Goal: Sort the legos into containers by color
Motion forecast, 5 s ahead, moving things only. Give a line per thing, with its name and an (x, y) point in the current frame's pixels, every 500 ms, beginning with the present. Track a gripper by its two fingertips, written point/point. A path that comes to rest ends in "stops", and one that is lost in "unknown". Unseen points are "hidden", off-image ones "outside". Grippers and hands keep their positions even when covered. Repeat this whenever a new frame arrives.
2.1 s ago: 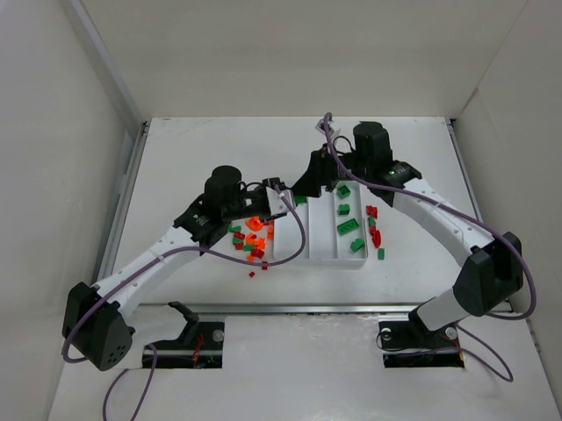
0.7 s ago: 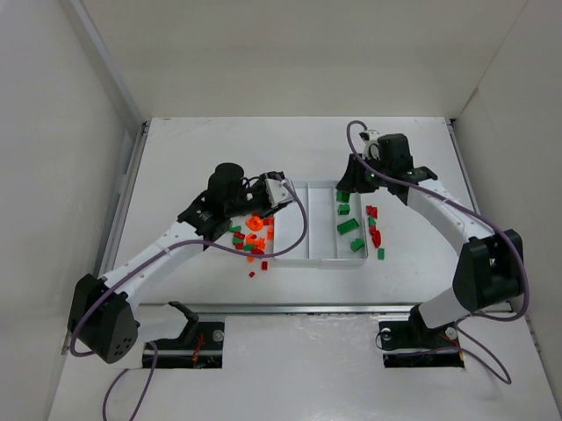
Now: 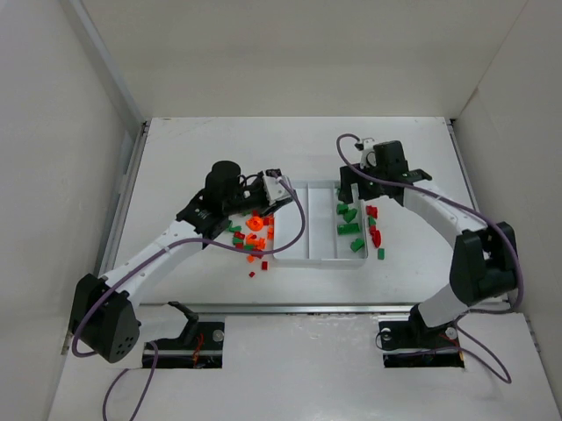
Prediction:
wide green lego brick: hidden (306, 199) (305, 203) hidden hidden hidden (353, 204) stops
robot's left gripper: (289, 188)/(292, 198) (303, 192)/(304, 204) (305, 198)/(305, 209) (304, 183)/(303, 220) (275, 178)/(295, 203) (255, 177)/(282, 196) (253, 178)/(279, 197) (247, 174)/(276, 191) (245, 175)/(274, 192) stops
robot's right gripper: (339, 197)/(364, 191) (308, 217)/(319, 185) (300, 215)/(307, 186) (298, 208)/(300, 197) (330, 200)/(339, 195) (341, 207)/(350, 206) (339, 203)/(361, 201) (371, 197)/(377, 198) (369, 219)/(378, 220) (368, 221)/(375, 222) (371, 215)/(376, 215)

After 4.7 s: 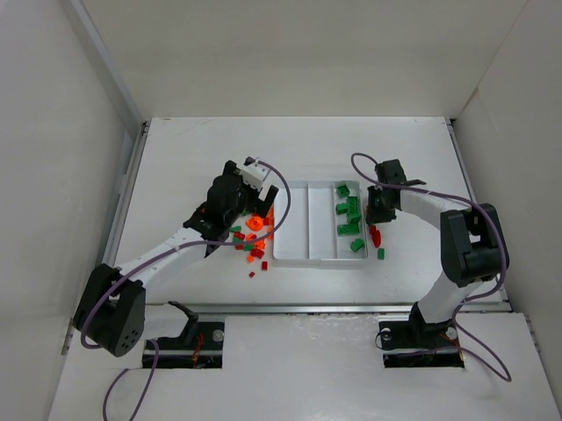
small green lego brick: (381, 253) (381, 253) (381, 253) (381, 253) (381, 253) hidden hidden hidden (355, 227) stops
robot's left gripper: (243, 176)/(271, 194) (241, 178)/(270, 196) (237, 186)/(266, 202) (238, 195)/(267, 209) stops
robot's right gripper: (369, 221)/(374, 221) (372, 199)/(377, 200) (348, 191)/(356, 191) (354, 196)/(371, 198) (375, 253)/(385, 257) (378, 255)/(390, 259) (382, 251)/(386, 252) (361, 194)/(365, 194) (340, 195)/(357, 193) (347, 188)/(361, 187) (372, 204)/(382, 206)

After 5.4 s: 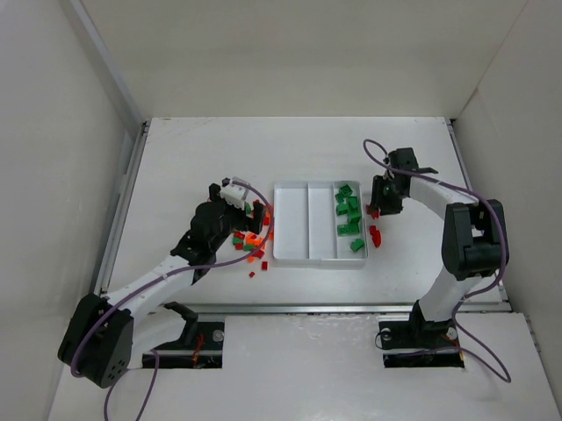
red sloped lego piece: (375, 213) (375, 213) hidden hidden hidden (312, 223) stops
red lego brick: (369, 210) (369, 210) (369, 210) (369, 210) (369, 210) (369, 210) (369, 210) (368, 209) (353, 204) (338, 198) (323, 196)
robot's left gripper: (236, 195)/(265, 208) (235, 195)/(264, 208) (234, 195)/(264, 208) (236, 197)/(265, 210) (234, 183)/(261, 203) (229, 183)/(256, 203) (229, 185)/(256, 205) stops
robot's right gripper: (369, 212)/(380, 214) (371, 216)/(380, 217) (372, 215)/(377, 215) (339, 192)/(344, 191) (307, 207)/(321, 202) (350, 181)/(361, 182) (368, 200)/(378, 203) (368, 209)/(375, 211) (370, 209)/(370, 209) (379, 203)/(379, 203) (323, 193)/(323, 193)

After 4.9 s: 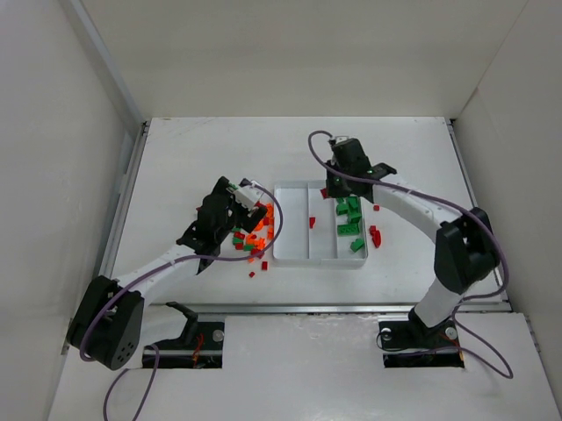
red lego brick: (325, 193) (316, 211) stops
tiny red lego piece: (376, 208) (376, 208) (376, 208) hidden hidden hidden hidden (317, 210) stops
robot's left gripper: (230, 188)/(256, 208) (226, 187)/(254, 205) (224, 188)/(255, 191) stops
robot's right gripper: (328, 191)/(328, 191) (311, 199)/(324, 198) (375, 179)/(391, 184) (374, 204)/(387, 206) (374, 209)/(379, 209) (365, 186)/(368, 186) (316, 213)/(322, 210) (316, 204)/(330, 199) (374, 221)/(388, 221) (376, 233)/(387, 232) (381, 235)/(381, 235)

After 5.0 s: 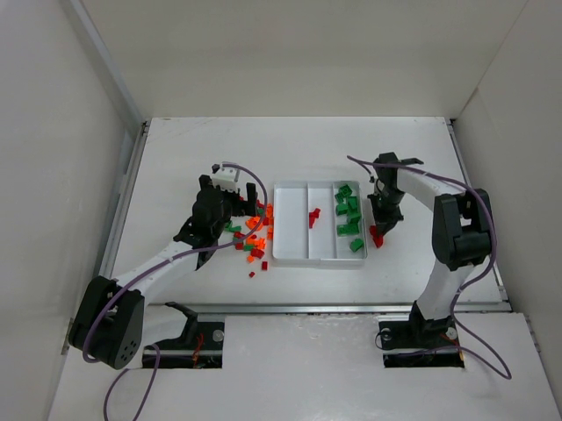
round red lego piece: (378, 239) (330, 212) (313, 201) (321, 198) stops
robot's left gripper: (225, 186)/(256, 192) (224, 186)/(256, 193) (222, 186)/(253, 194) (221, 187)/(253, 195) (221, 187)/(252, 195) (221, 190)/(253, 198) (221, 190)/(253, 198) (221, 189)/(252, 197) (224, 186)/(253, 201) (224, 182)/(245, 207) (230, 194)/(248, 221)
robot's right gripper: (380, 236)/(380, 236) (342, 198)/(342, 198) (311, 198)/(311, 198) (313, 196)/(325, 194) (346, 173)/(364, 173) (370, 215)/(383, 218) (367, 222)/(380, 224) (373, 222)/(378, 223) (379, 213)/(384, 214) (310, 189)/(315, 187) (303, 206)/(318, 200)

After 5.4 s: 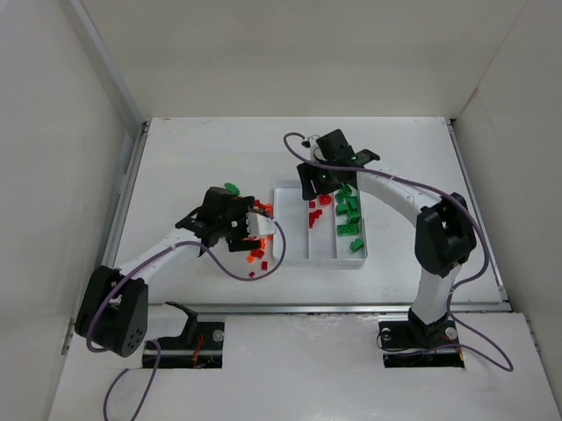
robot's left gripper: (247, 211)/(250, 239) (258, 233)/(250, 250) (265, 245)/(260, 253) (258, 224)/(263, 232) (251, 267)/(265, 267) (245, 271)/(264, 269) (260, 274)/(274, 274) (263, 278)/(286, 279) (250, 278)/(281, 284) (247, 270)/(278, 278) (235, 274)/(267, 279)
robot's right gripper: (304, 198)/(319, 191) (311, 205)/(327, 198) (318, 207)/(335, 201) (327, 205)/(346, 205) (338, 236)/(358, 236) (341, 237)/(360, 237) (348, 234)/(368, 234) (356, 234)/(378, 234) stops

